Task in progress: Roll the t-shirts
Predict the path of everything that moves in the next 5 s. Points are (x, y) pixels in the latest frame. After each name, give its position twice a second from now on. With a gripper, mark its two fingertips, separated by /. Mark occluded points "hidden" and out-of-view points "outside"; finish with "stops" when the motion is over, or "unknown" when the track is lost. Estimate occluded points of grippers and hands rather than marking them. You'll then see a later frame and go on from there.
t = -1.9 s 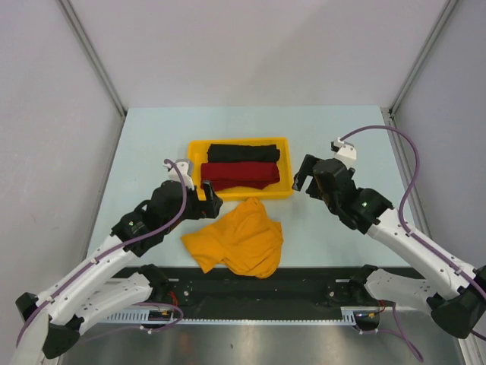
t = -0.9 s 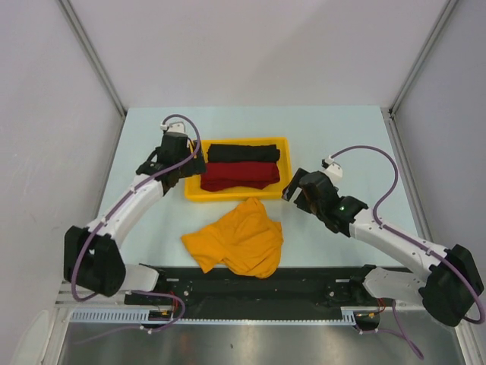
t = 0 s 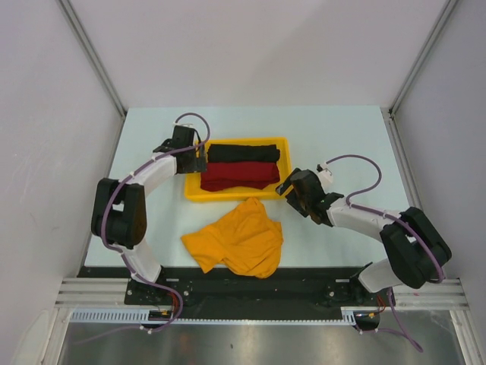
yellow tray: (239, 169) (239, 169) (237, 170) (229, 173) (227, 174) (227, 174) (227, 174) (226, 173) (213, 168) (187, 159) (170, 160)
rolled black t-shirt: (243, 153) (243, 153) (240, 154) (227, 156) (224, 157) (224, 157) (224, 157) (224, 156) (209, 152) (177, 148) (157, 151)
rolled red t-shirt: (240, 175) (240, 175) (237, 176) (230, 179) (228, 179) (228, 179) (228, 179) (227, 178) (216, 173) (193, 164) (177, 165)
robot's left gripper: (179, 171)/(200, 169) (174, 175)/(196, 172) (169, 194)/(191, 188) (166, 222)/(188, 210) (181, 177)/(207, 176) (241, 177)/(260, 193) (254, 180)/(271, 196) (263, 175)/(280, 190) (256, 159)/(275, 170) (216, 139)/(237, 142) (195, 143)/(216, 143)
robot's right gripper: (279, 188)/(295, 203) (280, 182)/(295, 198) (276, 171)/(291, 186) (258, 147)/(275, 159) (274, 137)/(292, 148) (308, 130)/(327, 145) (324, 146)/(344, 162) (328, 157)/(348, 173) (329, 158)/(350, 174) (321, 158)/(341, 172) (315, 158)/(335, 171)

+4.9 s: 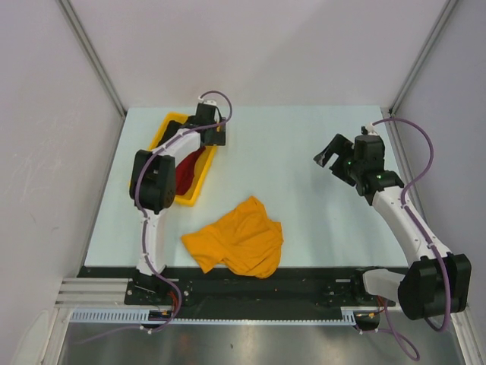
yellow tray: (174, 159) (159, 163) (147, 166) (144, 167) stops
rolled black t-shirt: (161, 150) (145, 156) (132, 162) (128, 164) stops
rolled red t-shirt: (180, 164) (165, 168) (153, 172) (149, 173) stops
orange t-shirt: (239, 240) (239, 240) (239, 240) (239, 240) (239, 240) (239, 240) (239, 240) (239, 240) (238, 238) (235, 221) (243, 173)
robot's left gripper: (199, 141)/(220, 141) (182, 152)/(203, 151) (166, 155)/(187, 153) (163, 150)/(185, 147) (210, 195)/(232, 197) (254, 234)/(274, 243) (272, 236)/(287, 243) (274, 237)/(274, 237) (222, 199)/(222, 199) (202, 176)/(202, 176) (173, 121)/(173, 121)
robot's right gripper: (316, 158)/(336, 171) (314, 158)/(334, 171) (312, 161)/(332, 173) (310, 163)/(330, 174) (273, 211)/(290, 212) (306, 220)/(322, 228) (320, 220)/(334, 230) (313, 223)/(328, 231) (278, 243)/(291, 245) (279, 222)/(279, 222) (322, 145)/(322, 145)

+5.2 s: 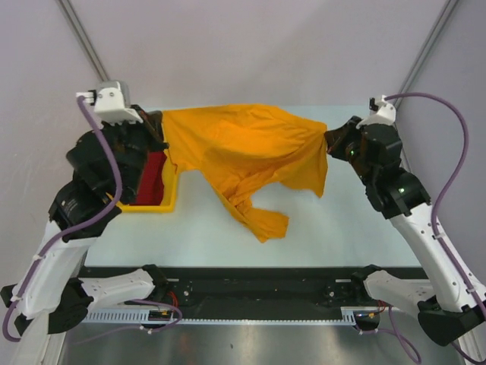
orange t-shirt: (247, 154) (202, 140) (290, 159) (292, 177) (292, 179) (292, 179) (292, 179) (292, 179) (292, 179) (292, 179) (295, 172)
robot's left gripper: (158, 110)/(158, 110) (96, 32)/(96, 32) (254, 73)/(254, 73) (244, 147)/(262, 146) (226, 219)/(237, 221) (226, 224)/(237, 226) (226, 226)/(230, 227) (227, 222)/(227, 222) (225, 222)/(225, 222) (221, 209)/(221, 209) (221, 208)/(221, 208)
robot's right gripper: (328, 133)/(328, 133) (287, 119)/(287, 119) (377, 143)/(377, 143) (359, 168)/(370, 176) (346, 162)/(359, 168) (342, 170)/(355, 176) (336, 171)/(349, 177) (322, 173)/(334, 178) (316, 167)/(322, 169) (311, 155)/(322, 158) (308, 171)/(313, 172)

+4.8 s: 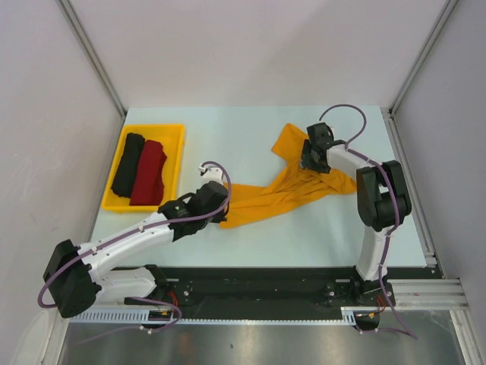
orange t-shirt: (292, 179) (300, 159) (308, 139) (301, 103) (293, 66) (285, 89) (283, 151) (284, 171) (284, 171) (282, 171) (280, 173)
robot's left gripper: (221, 209)/(221, 209) (216, 197)/(216, 197) (195, 150)/(195, 150) (177, 96)/(177, 96) (195, 23)/(195, 23) (184, 94)/(184, 94) (201, 212)/(207, 209) (187, 215)/(198, 208) (191, 227)/(201, 221) (192, 224)/(192, 224) (179, 218)/(179, 218)
robot's right gripper: (304, 168)/(319, 170) (326, 159)/(326, 159) (416, 98)/(416, 98) (423, 77)/(423, 77) (391, 18)/(391, 18) (390, 89)/(390, 89) (344, 200)/(355, 208) (344, 203)/(357, 216) (364, 211)/(373, 225) (360, 215)/(369, 228) (348, 219)/(358, 231)

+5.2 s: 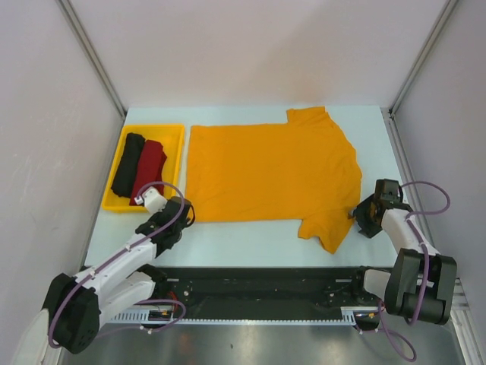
orange t-shirt: (279, 173) (279, 173) (279, 173) (279, 173) (277, 168) (276, 163) (276, 160) stops
robot's left gripper: (177, 217)/(177, 217) (178, 218)/(178, 218) (178, 218)/(178, 218) (179, 217)/(179, 217) (190, 191)/(190, 191) (185, 185)/(185, 185) (181, 182)/(181, 182) (178, 180)/(178, 180) (185, 172)/(185, 172) (183, 173)/(183, 173) (180, 174)/(188, 169)
robot's right gripper: (351, 218)/(360, 230) (337, 227)/(346, 238) (329, 249)/(336, 259) (336, 236)/(336, 236) (333, 187)/(333, 187) (327, 158)/(327, 158) (332, 150)/(332, 150) (336, 143)/(336, 143) (338, 141)/(338, 141) (342, 143)/(342, 143) (340, 139)/(343, 142)

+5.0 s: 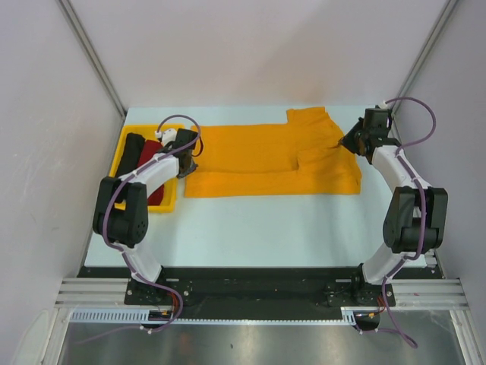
orange t-shirt: (275, 157) (275, 157) (275, 157) (275, 157) (275, 157) (275, 157) (285, 170) (286, 188) (286, 193) stops
robot's left gripper: (182, 173)/(186, 170) (180, 177)/(192, 168) (195, 199)/(205, 193) (186, 200)/(195, 193) (184, 200)/(196, 192) (188, 195)/(188, 195) (189, 199)/(189, 199) (186, 231)/(188, 229) (183, 209)/(202, 200) (193, 202)/(213, 197) (195, 200)/(214, 195)
robot's right gripper: (341, 141)/(342, 142) (348, 151)/(356, 159) (357, 188)/(361, 195) (356, 191)/(360, 197) (359, 193)/(361, 196) (362, 190)/(362, 190) (380, 197)/(380, 197) (399, 226)/(401, 231) (344, 191)/(352, 195) (306, 193)/(315, 195) (307, 195)/(310, 195)

